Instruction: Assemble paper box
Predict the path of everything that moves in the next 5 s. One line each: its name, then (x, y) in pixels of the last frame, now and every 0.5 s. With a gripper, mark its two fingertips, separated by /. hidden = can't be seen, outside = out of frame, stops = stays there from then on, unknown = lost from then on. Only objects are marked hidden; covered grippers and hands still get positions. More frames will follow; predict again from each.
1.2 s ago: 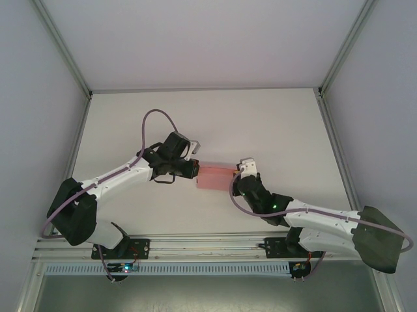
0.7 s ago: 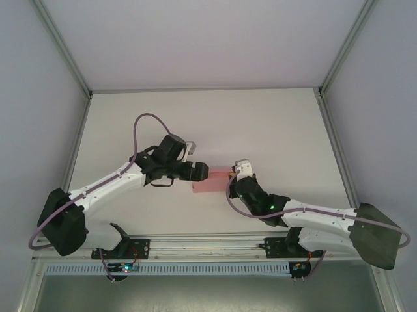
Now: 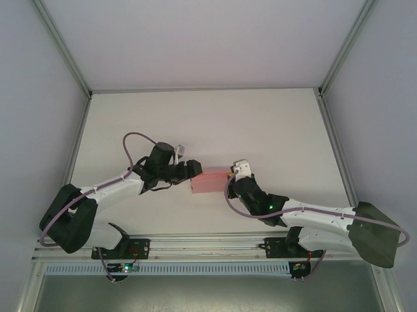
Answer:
pink paper box: (210, 180) (211, 182) (212, 183) (214, 182) (215, 181) (216, 181) (213, 183) (213, 183) (216, 178) (220, 175) (221, 179)
robot's left gripper: (192, 175)/(203, 170) (194, 174)/(203, 170) (195, 175)/(203, 171) (197, 174)/(203, 172) (198, 173)/(203, 172) (200, 170)/(204, 169) (184, 158)/(203, 158) (141, 159)/(165, 155) (131, 165)/(155, 159) (126, 165)/(150, 158) (124, 162)/(148, 156)
robot's right gripper: (229, 175)/(230, 175) (223, 177)/(240, 170) (226, 171)/(239, 169) (229, 172)/(233, 171) (230, 172)/(233, 172) (231, 174)/(235, 173) (213, 165)/(231, 158) (207, 192)/(212, 170) (212, 183)/(213, 174) (220, 179)/(218, 167) (217, 187)/(219, 164)

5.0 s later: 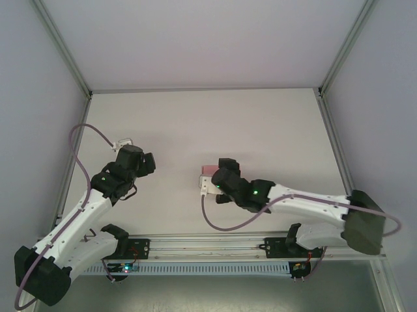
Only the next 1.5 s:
robot's left gripper: (124, 163)/(148, 156) (110, 156)/(133, 148) (122, 151)/(144, 149) (124, 146)/(145, 145)
robot's right gripper: (217, 188)/(219, 164) (264, 143)/(289, 138) (266, 147)/(289, 144) (270, 141)/(292, 140)

